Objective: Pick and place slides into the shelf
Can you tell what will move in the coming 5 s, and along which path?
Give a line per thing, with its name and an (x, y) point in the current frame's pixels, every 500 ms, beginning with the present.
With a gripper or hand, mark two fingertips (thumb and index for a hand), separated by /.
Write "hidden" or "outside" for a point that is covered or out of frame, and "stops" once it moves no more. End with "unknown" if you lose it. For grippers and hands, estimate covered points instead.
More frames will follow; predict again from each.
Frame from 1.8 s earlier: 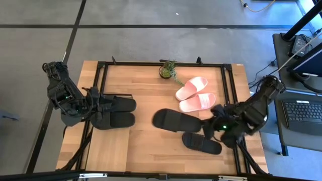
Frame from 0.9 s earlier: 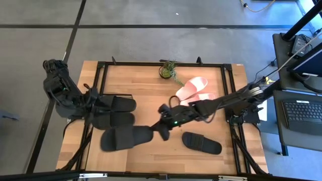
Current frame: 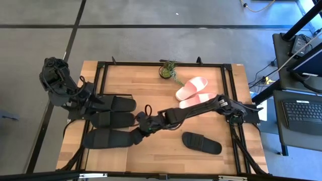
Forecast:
robot's left gripper: (106, 105)/(104, 110) (105, 107)/(103, 113) (105, 107)/(103, 113) (105, 107)/(103, 113) (105, 107)/(103, 113) (104, 107)/(103, 113) (105, 114)/(102, 120) (107, 146)/(103, 153) (106, 169)/(104, 176) (103, 159)/(103, 166) (102, 150)/(102, 157)
robot's right gripper: (132, 136)/(132, 136) (133, 134)/(133, 134) (133, 134)/(133, 134) (132, 133)/(133, 132) (130, 134)/(132, 133) (129, 136)/(133, 133) (137, 131)/(141, 127) (152, 126)/(155, 120) (154, 120)/(156, 114) stops

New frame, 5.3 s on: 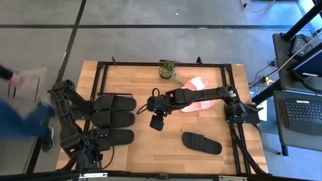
human hand: (24, 79)/(21, 85) (14, 124)/(11, 132) outside outside outside outside outside outside outside outside outside
robot's left gripper: (103, 147)/(103, 154) (102, 148)/(102, 155) (103, 152)/(102, 160) (109, 127)/(107, 135) (107, 104)/(105, 111) (106, 97)/(104, 103) (112, 96)/(111, 103) (112, 96)/(111, 102) (112, 93)/(112, 99) stops
robot's right gripper: (152, 120)/(155, 114) (152, 120)/(155, 114) (152, 120)/(155, 114) (158, 122)/(161, 116) (176, 123)/(182, 119) (180, 133)/(187, 130) (206, 153)/(213, 153) (222, 156)/(230, 155) (221, 149)/(228, 150) (216, 147)/(223, 147) (216, 149)/(223, 148)

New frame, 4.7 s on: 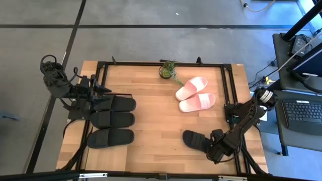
black slide sandal: (202, 143) (202, 142) (202, 142) (202, 142) (201, 142) (198, 143) (191, 141) (184, 138) (177, 135) (171, 136) (164, 137)
robot's right gripper: (214, 149)/(221, 148) (216, 149)/(222, 148) (216, 149)/(222, 148) (218, 149)/(220, 149) (218, 149)/(219, 148) (216, 147)/(216, 147) (210, 142)/(210, 142) (204, 135)/(204, 135) (193, 131)/(193, 131) (183, 129)/(183, 129) (178, 133)/(178, 133)

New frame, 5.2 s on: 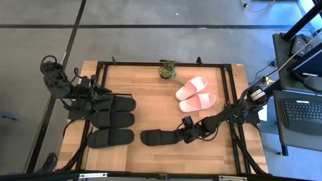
black slide sandal: (162, 137) (160, 137) (160, 137) (159, 138) (158, 138) (158, 138) (155, 144) (145, 147) (134, 148) (113, 157) (107, 161)
robot's left gripper: (113, 93)/(112, 99) (113, 93)/(112, 100) (113, 96)/(112, 102) (113, 96)/(112, 102) (113, 96)/(112, 102) (113, 96)/(112, 102) (113, 96)/(112, 102) (113, 96)/(112, 102) (113, 95)/(112, 102) (112, 100)/(110, 107) (111, 103)/(109, 109)
robot's right gripper: (179, 134)/(179, 134) (177, 135)/(178, 134) (174, 135)/(180, 134) (174, 135)/(180, 134) (171, 139)/(176, 138) (173, 139)/(174, 138) (170, 140)/(171, 140) (174, 146)/(174, 146) (156, 143)/(157, 143) (130, 154)/(131, 154) (129, 157)/(130, 156)

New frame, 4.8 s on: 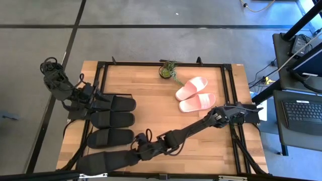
robot's left gripper: (111, 103)/(109, 109) (111, 103)/(109, 109) (111, 103)/(109, 109) (111, 103)/(109, 109) (111, 103)/(109, 109) (111, 103)/(109, 109) (111, 103)/(109, 109) (111, 103)/(109, 109) (111, 103)/(109, 109) (111, 102)/(109, 109) (112, 95)/(112, 102)
robot's right gripper: (127, 157)/(128, 157) (129, 155)/(130, 154) (129, 153)/(131, 153) (127, 156)/(130, 154) (128, 161)/(132, 159) (128, 161)/(132, 160) (127, 162)/(134, 159) (134, 155)/(142, 153) (167, 132)/(175, 129) (163, 129)/(170, 122) (177, 109)/(184, 104)

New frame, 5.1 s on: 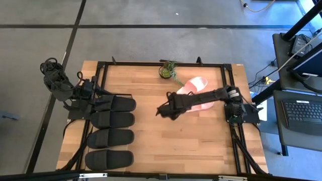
pink slide sandal: (198, 103) (198, 103) (198, 103) (198, 103) (197, 103) (197, 104) (195, 103) (185, 104) (168, 101) (164, 105) (161, 108)
robot's left gripper: (112, 95)/(112, 102) (112, 95)/(112, 102) (112, 90)/(113, 97) (112, 90)/(113, 97) (112, 90)/(113, 97) (112, 90)/(112, 97) (112, 90)/(112, 97) (112, 90)/(112, 97) (112, 95)/(112, 99) (112, 98)/(113, 100) (128, 105)/(129, 106)
robot's right gripper: (180, 107)/(187, 102) (193, 101)/(200, 98) (197, 104)/(205, 101) (198, 104)/(206, 102) (198, 104)/(205, 102) (200, 103)/(202, 103) (200, 103)/(200, 103) (188, 98)/(188, 98) (168, 91)/(168, 90) (154, 99)/(154, 98) (154, 104)/(154, 103)

